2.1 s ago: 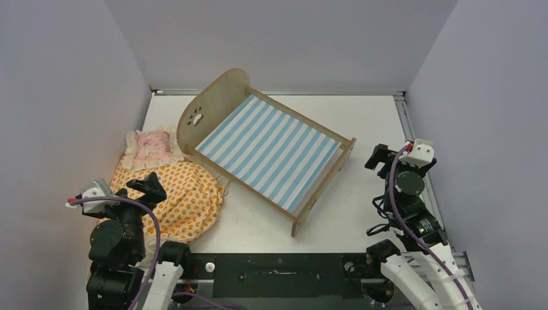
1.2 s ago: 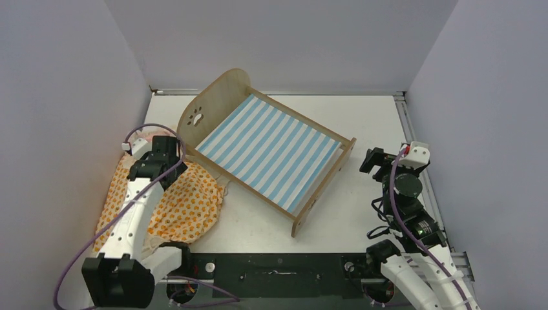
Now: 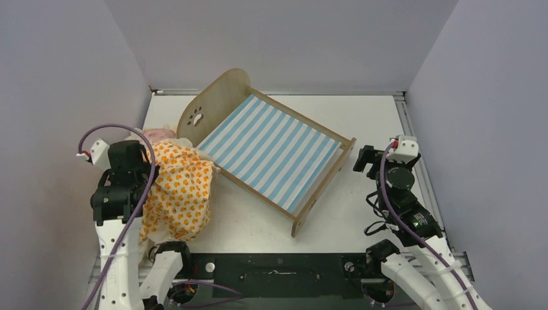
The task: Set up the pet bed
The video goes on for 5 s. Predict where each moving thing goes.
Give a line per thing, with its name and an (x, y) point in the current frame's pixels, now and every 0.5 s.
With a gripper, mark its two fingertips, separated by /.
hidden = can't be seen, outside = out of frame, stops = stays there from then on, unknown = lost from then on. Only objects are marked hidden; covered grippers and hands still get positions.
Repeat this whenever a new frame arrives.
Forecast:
orange patterned cushion with cream ruffle: (170, 194) (192, 160) (218, 148) (234, 148) (253, 149) (266, 151) (272, 152) (271, 152) (272, 147) (275, 138) (272, 139)
robot's left gripper: (149, 171)/(150, 169) (173, 130)/(174, 128) (203, 115)/(204, 114) (216, 116)/(217, 115) (243, 114)/(245, 113) (282, 132)/(294, 132) (217, 124)/(240, 117) (214, 139)/(235, 131) (227, 102)/(242, 93) (260, 62)/(262, 62) (240, 69)/(263, 70)
robot's right gripper: (361, 149)/(391, 153) (335, 141)/(363, 135) (274, 174)/(284, 149) (272, 162)/(273, 160) (325, 89)/(329, 87) (368, 112)/(383, 107) (340, 114)/(369, 108) (286, 134)/(308, 122) (304, 147)/(329, 138) (314, 151)/(341, 144) (315, 159)/(342, 152)

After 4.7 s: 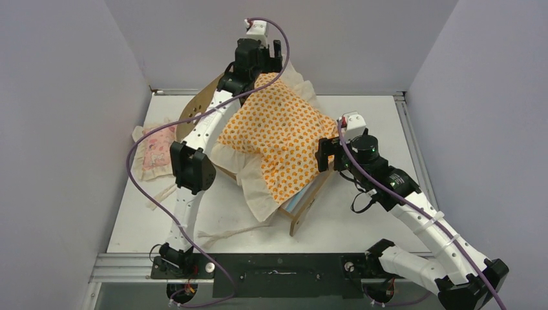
wooden pet bed with blue striped base: (262, 147) (262, 147) (262, 147) (270, 145) (279, 140) stops
orange patterned cushion with cream ruffle: (275, 140) (270, 139) (269, 139) (275, 137) (279, 132) (280, 129) (280, 129) (281, 129) (281, 129) (283, 129) (286, 129)
robot's left gripper: (258, 57)/(280, 58) (211, 72)/(238, 73) (168, 93)/(195, 96) (193, 107)/(199, 108) (209, 130)/(212, 131) (207, 135)/(211, 135) (201, 143)/(220, 142) (222, 154)/(243, 159) (220, 165)/(237, 170) (227, 171)/(228, 171) (225, 165)/(226, 165)
robot's right gripper: (316, 154)/(343, 147) (319, 164)/(348, 161) (318, 163)/(343, 172) (338, 162)/(344, 164) (353, 132)/(358, 132) (343, 105)/(362, 106) (336, 167)/(352, 171) (334, 185)/(338, 187) (335, 186)/(337, 187) (340, 180)/(342, 181) (367, 155)/(369, 156)

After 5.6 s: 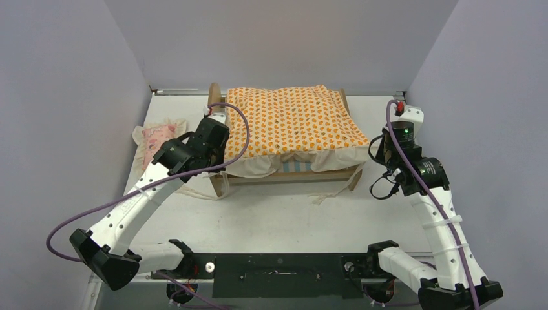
wooden pet bed with blue striped base: (282, 138) (282, 138) (282, 138) (282, 138) (282, 137) (282, 137) (291, 134) (303, 130) (313, 126) stops
orange patterned cushion with cream ruffle: (291, 128) (289, 133) (288, 137) (287, 139) (287, 139) (287, 140) (296, 136) (309, 131) (319, 127) stops
robot's left gripper: (216, 164)/(218, 164) (209, 159)/(210, 160) (201, 174)/(224, 177) (192, 147)/(220, 149) (192, 146)/(220, 147) (188, 143)/(216, 146) (188, 148)/(216, 151) (218, 148)/(222, 148) (242, 141)/(264, 142) (207, 169)/(231, 170) (213, 185)/(225, 182)
robot's right gripper: (384, 150)/(387, 150) (391, 147)/(395, 147) (368, 157)/(392, 160) (284, 175)/(299, 170) (283, 173)/(290, 172) (285, 170)/(289, 169) (299, 183)/(311, 181) (275, 174)/(291, 169) (265, 204)/(280, 196) (266, 196)/(285, 189) (274, 195)/(294, 189)

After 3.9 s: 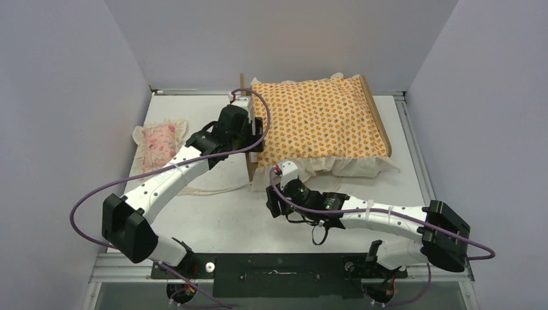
robot's left gripper: (244, 142)/(263, 143) (210, 161)/(234, 163) (211, 184)/(227, 181) (224, 195)/(235, 191) (242, 232)/(255, 230) (225, 207)/(239, 204) (223, 206)/(237, 204) (235, 203)/(247, 203) (246, 197)/(256, 201) (254, 203)/(262, 206) (257, 201)/(264, 204)
robot's right gripper: (267, 204)/(282, 196) (263, 196)/(282, 190) (273, 195)/(293, 189) (273, 200)/(293, 193) (278, 207)/(295, 202) (255, 203)/(266, 200) (249, 205)/(252, 205) (259, 203)/(262, 203) (259, 191)/(261, 192) stops

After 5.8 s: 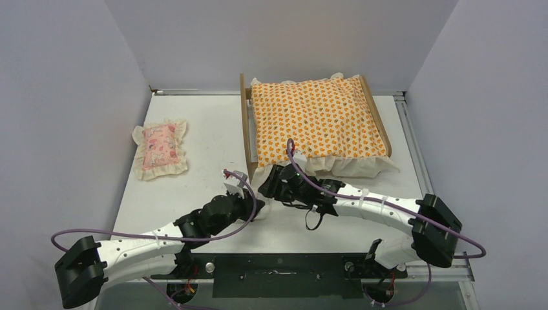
robot's left gripper: (263, 202)/(264, 202) (245, 193)/(246, 193) (245, 197)/(247, 197) (245, 199)/(247, 200) (241, 188)/(242, 188) (245, 171)/(246, 172) (272, 129)/(273, 130) (268, 122)/(270, 123) (256, 137)/(257, 138) (250, 126)/(252, 127) (240, 129)/(259, 141)
robot's right gripper: (259, 190)/(269, 192) (269, 202)/(283, 201) (256, 193)/(273, 190) (263, 181)/(267, 181) (287, 162)/(290, 161) (294, 171)/(297, 171) (289, 172)/(292, 171) stops

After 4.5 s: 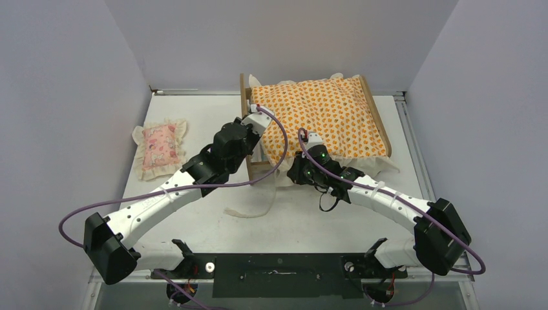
wooden pet bed with blue striped base: (313, 126) (313, 126) (314, 124) (314, 122) (315, 120) (316, 119) stops
robot's left gripper: (250, 126)/(251, 127) (240, 130)/(259, 142) (238, 132)/(260, 142) (243, 134)/(246, 134) (245, 124)/(249, 125) (247, 123)/(250, 124) (249, 123)/(252, 123) (244, 127)/(260, 129) (218, 151)/(242, 153) (218, 182)/(240, 183) (225, 187)/(245, 188)
robot's right gripper: (288, 174)/(291, 173) (287, 175)/(289, 174) (286, 176)/(289, 176) (284, 177)/(291, 175) (256, 182)/(266, 175) (253, 176)/(264, 171) (246, 188)/(248, 186) (236, 222)/(244, 214) (258, 211)/(269, 206) (258, 210)/(270, 208) (273, 212)/(276, 211)

